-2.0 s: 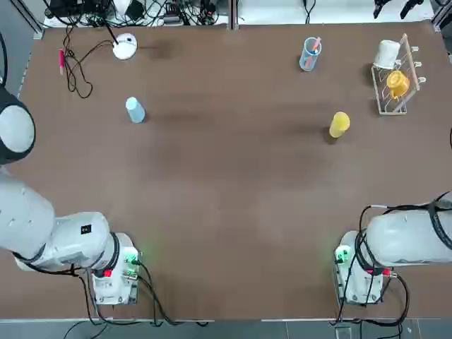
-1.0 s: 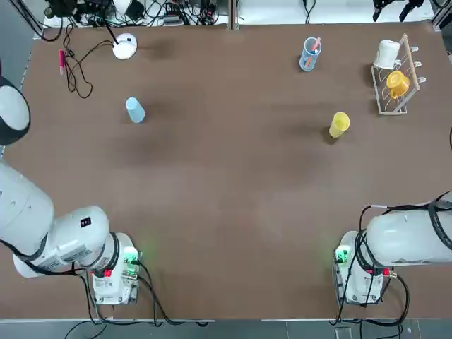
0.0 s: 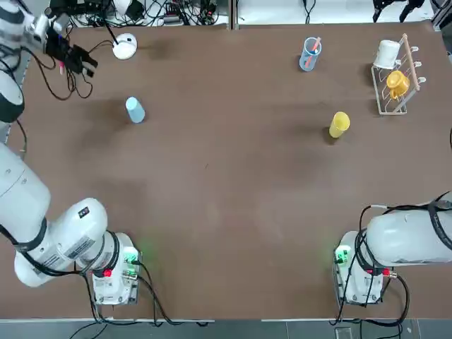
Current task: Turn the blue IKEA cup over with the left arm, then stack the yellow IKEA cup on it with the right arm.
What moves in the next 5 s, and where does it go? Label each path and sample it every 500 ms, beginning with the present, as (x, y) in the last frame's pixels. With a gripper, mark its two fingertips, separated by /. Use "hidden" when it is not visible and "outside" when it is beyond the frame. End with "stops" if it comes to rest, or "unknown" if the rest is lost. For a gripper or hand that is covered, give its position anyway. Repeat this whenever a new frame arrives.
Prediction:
light blue plastic cup: (136, 110) (136, 110) (136, 110) (136, 110) (136, 110) (136, 110) (135, 107) (133, 90) (133, 72) (140, 53) (160, 47)
left gripper: (97, 64)/(93, 76) (112, 83)/(106, 99) (121, 90)/(115, 109) (128, 96)/(122, 116) (133, 99)/(128, 118) (139, 101)/(134, 120) (143, 102)/(137, 118) (141, 86)/(134, 101) (140, 68)/(133, 84) (146, 50)/(138, 66) (167, 46)/(156, 61)
right gripper: (375, 22)/(401, 22) (375, 22)/(401, 22) (375, 22)/(401, 22) (375, 23)/(401, 23) (373, 33)/(398, 33) (364, 59)/(388, 58) (355, 86)/(376, 86) (352, 100)/(372, 100) (348, 110)/(367, 110) (343, 114)/(362, 113) (341, 116)/(358, 116)

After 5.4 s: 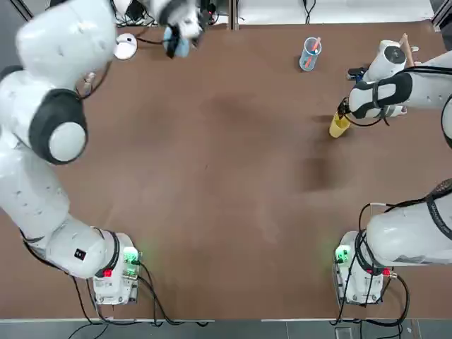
light blue plastic cup: (177, 42) (207, 76) (221, 86) (220, 95) (229, 111) (230, 121) (231, 122) (231, 122) hidden (231, 122) (231, 122)
yellow plastic cup: (340, 124) (339, 119) (339, 119) (341, 108) (329, 85) (328, 78) (327, 73) (326, 73) (317, 69) (305, 62) (290, 62)
left gripper: (184, 44)/(170, 57) (210, 72)/(202, 86) (225, 82)/(213, 93) (228, 88)/(211, 95) (238, 105)/(220, 114) (239, 117)/(222, 125) (240, 115)/(222, 124) (240, 112)/(221, 123) (241, 95)/(225, 112) (227, 81)/(212, 93) (199, 62)/(191, 76)
right gripper: (340, 118)/(355, 118) (343, 116)/(349, 118) (344, 114)/(349, 117) (346, 104)/(351, 106) (335, 82)/(340, 84) (335, 75)/(339, 77) (334, 71)/(338, 73) (333, 70)/(338, 72) (324, 66)/(328, 68) (311, 59)/(316, 61) (297, 58)/(302, 60)

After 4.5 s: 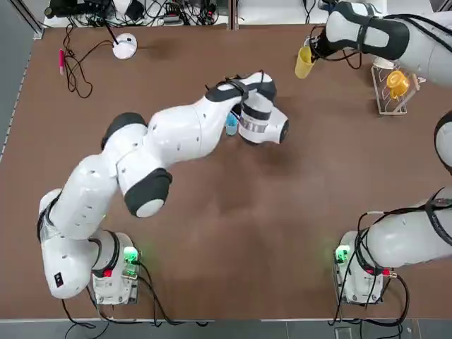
yellow plastic cup: (305, 62) (290, 62) (269, 67) (248, 78) (240, 93) (234, 103) (234, 106) (235, 108) (231, 117) stops
left gripper: (227, 81)/(212, 93) (199, 62)/(191, 76) (157, 41)/(156, 55) (124, 25)/(132, 39) outside outside outside outside outside outside outside
right gripper: (311, 59)/(316, 61) (297, 58)/(302, 60) (275, 63)/(279, 66) (254, 75)/(258, 77) (246, 89)/(250, 91) (240, 99)/(245, 101) (240, 102)/(244, 104) (241, 104)/(245, 106) (237, 106)/(244, 109) (235, 100)/(248, 102) (261, 82)/(278, 83)

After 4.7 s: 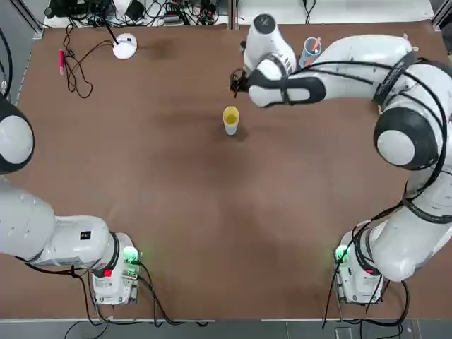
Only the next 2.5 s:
right gripper: (235, 97)/(250, 99) (278, 73)/(296, 72) (321, 48)/(342, 45) (361, 25)/(385, 20) (390, 7)/(417, 4) (397, 1)/(425, 1)

